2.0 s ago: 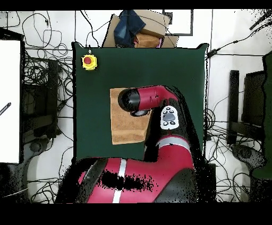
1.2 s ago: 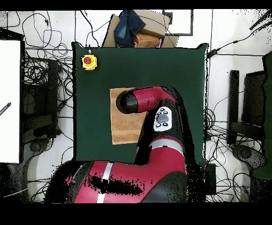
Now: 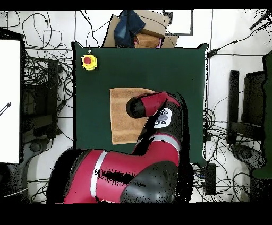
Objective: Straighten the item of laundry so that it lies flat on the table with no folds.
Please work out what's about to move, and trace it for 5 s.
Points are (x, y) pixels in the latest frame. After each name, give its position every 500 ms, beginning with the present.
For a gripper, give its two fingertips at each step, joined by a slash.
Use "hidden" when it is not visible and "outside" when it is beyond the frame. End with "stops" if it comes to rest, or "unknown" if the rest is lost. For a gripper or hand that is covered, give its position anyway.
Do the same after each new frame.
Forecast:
robot gripper: (142, 106)/(146, 106) (142, 107)/(147, 107) (142, 108)/(147, 108) (142, 106)/(146, 107) (143, 104)/(146, 105) (143, 103)/(146, 105) (144, 105)/(146, 107) (142, 107)/(144, 109) (137, 108)/(138, 110) (132, 104)/(131, 106) (134, 100)/(132, 102)

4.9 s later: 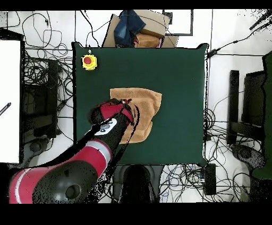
robot gripper: (131, 99)/(130, 102) (139, 101)/(138, 103) (136, 99)/(136, 101) (134, 99)/(133, 101) (129, 95)/(128, 96) (127, 91)/(126, 92) (126, 90)/(125, 92) (120, 90)/(121, 91) (113, 91)/(114, 92) stops

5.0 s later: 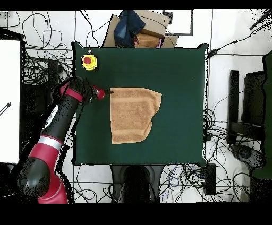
robot gripper: (113, 92)/(115, 93) (113, 92)/(114, 93) (113, 92)/(115, 93) (116, 92)/(116, 93) (117, 92)/(118, 93) (118, 92)/(118, 93) (117, 91)/(118, 92) (117, 91)/(117, 92) (117, 92)/(117, 93) (117, 93)/(117, 94) (121, 93)/(121, 94)

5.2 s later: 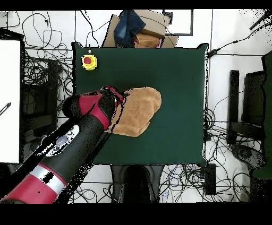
orange towel: (132, 112) (129, 110) (120, 107) (113, 106) (116, 104) (128, 106) (138, 114) (143, 120) (146, 118) (154, 129) (153, 138)
robot gripper: (123, 93)/(123, 94) (119, 103)/(120, 104) (109, 110)/(110, 111) (101, 114)/(102, 115) (107, 114)/(108, 115) (126, 119)/(126, 120) (138, 130)/(138, 130) (139, 136)/(140, 136) (147, 136)/(147, 136) (158, 147)/(159, 147) (163, 158)/(164, 158)

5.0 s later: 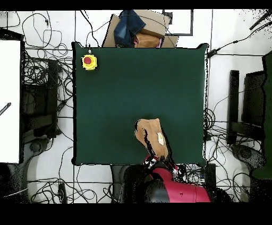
orange towel: (153, 138) (163, 143) (181, 149) (172, 140) (148, 138) (152, 133) (156, 124) (149, 112) (152, 109) (149, 111) (144, 116)
robot gripper: (163, 158)/(164, 158) (175, 162)/(176, 162) (196, 166)/(196, 166) (172, 151)/(173, 151) (141, 136)/(141, 136) (145, 132)/(146, 132) (154, 124)/(155, 125) (152, 118)/(153, 119) (156, 117)/(156, 117) (152, 119)/(153, 119) (136, 124)/(137, 124)

